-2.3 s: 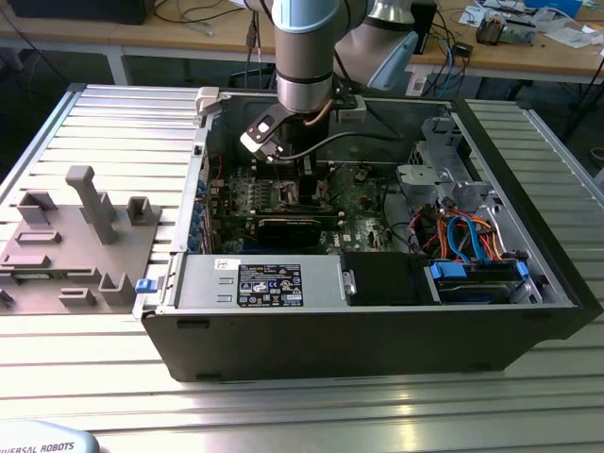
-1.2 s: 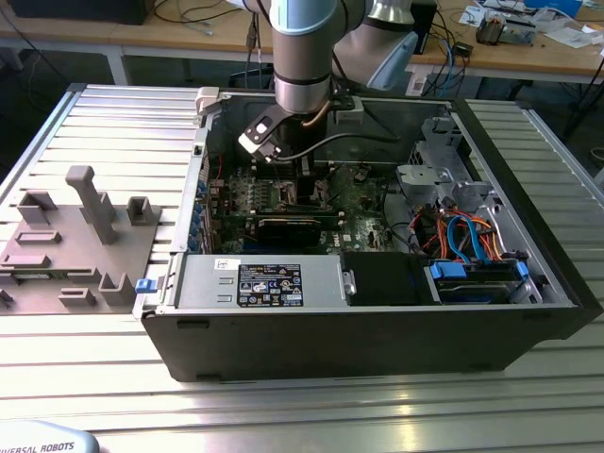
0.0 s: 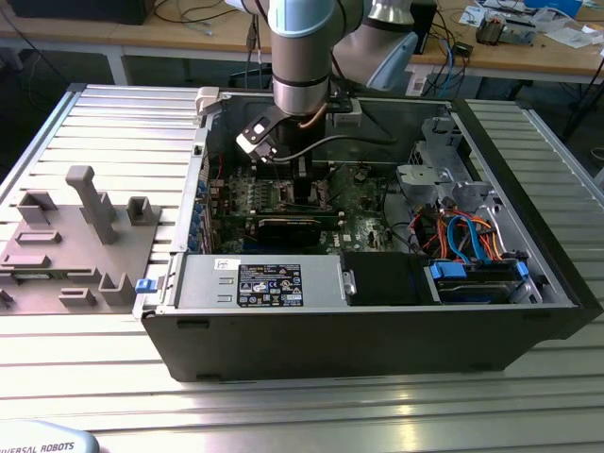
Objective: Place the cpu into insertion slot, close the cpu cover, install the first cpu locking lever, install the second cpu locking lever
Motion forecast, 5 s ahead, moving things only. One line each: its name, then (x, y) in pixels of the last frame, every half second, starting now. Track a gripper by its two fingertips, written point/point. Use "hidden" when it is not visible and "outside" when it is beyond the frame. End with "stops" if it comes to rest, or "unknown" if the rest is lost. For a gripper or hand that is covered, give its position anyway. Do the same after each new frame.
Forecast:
gripper: (301, 205)/(300, 188) (301, 204)/(300, 188) (301, 205)/(300, 188) (301, 205)/(300, 188) (301, 205)/(300, 188) (301, 205)/(300, 188) (302, 206)/(300, 186) (302, 203)/(300, 184) (302, 201)/(300, 182) (302, 198)/(301, 186) (303, 188)/(303, 188)

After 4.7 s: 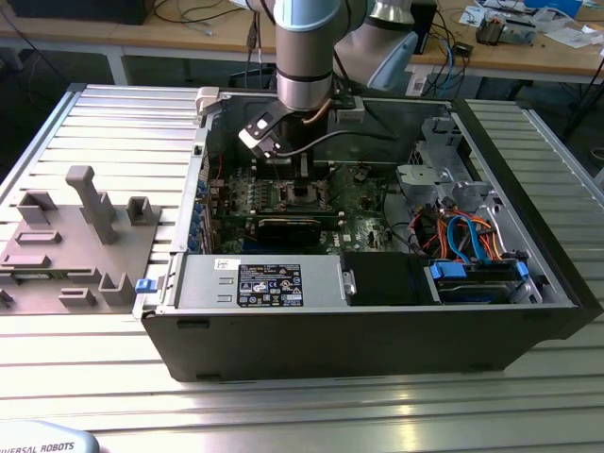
gripper: (300, 195)/(300, 195) (301, 188)/(301, 188) (302, 188)/(302, 188) (305, 187)/(305, 187) (306, 183)/(306, 183) (307, 179)/(307, 179) (308, 172)/(308, 172) (308, 165)/(308, 165) (309, 158)/(309, 158) stops

